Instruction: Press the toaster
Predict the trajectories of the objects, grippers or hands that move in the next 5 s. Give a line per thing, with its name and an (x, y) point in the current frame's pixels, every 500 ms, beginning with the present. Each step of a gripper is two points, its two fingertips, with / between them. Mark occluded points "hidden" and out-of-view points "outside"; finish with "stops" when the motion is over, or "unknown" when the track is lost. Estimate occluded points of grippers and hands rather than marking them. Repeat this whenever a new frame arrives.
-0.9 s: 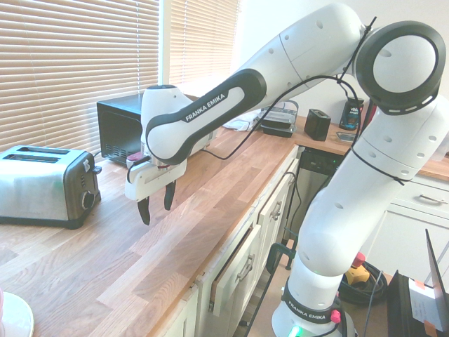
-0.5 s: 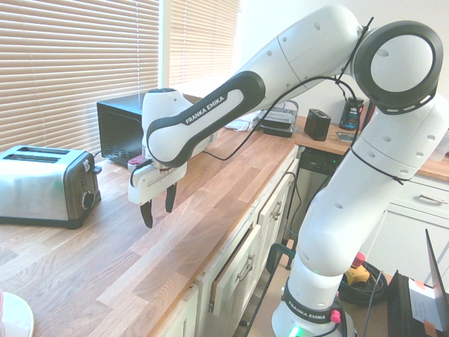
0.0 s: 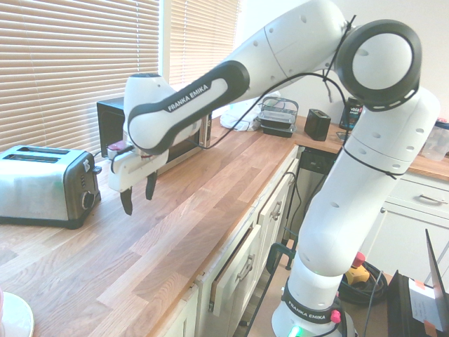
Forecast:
black toaster lever: (97, 170) (97, 170) (97, 170) (97, 170) (97, 170) (97, 170) (97, 170) (97, 170) (97, 170) (98, 175) (98, 182)
robot gripper: (130, 215)/(149, 199) (98, 187)/(120, 174) (89, 175)/(111, 163) (86, 171)/(108, 159) (87, 171)/(102, 163) (89, 171)/(95, 167) (91, 168)/(93, 166) (91, 168)/(93, 167) (93, 169)/(95, 167) (96, 175)/(98, 174) (98, 182)/(100, 180)

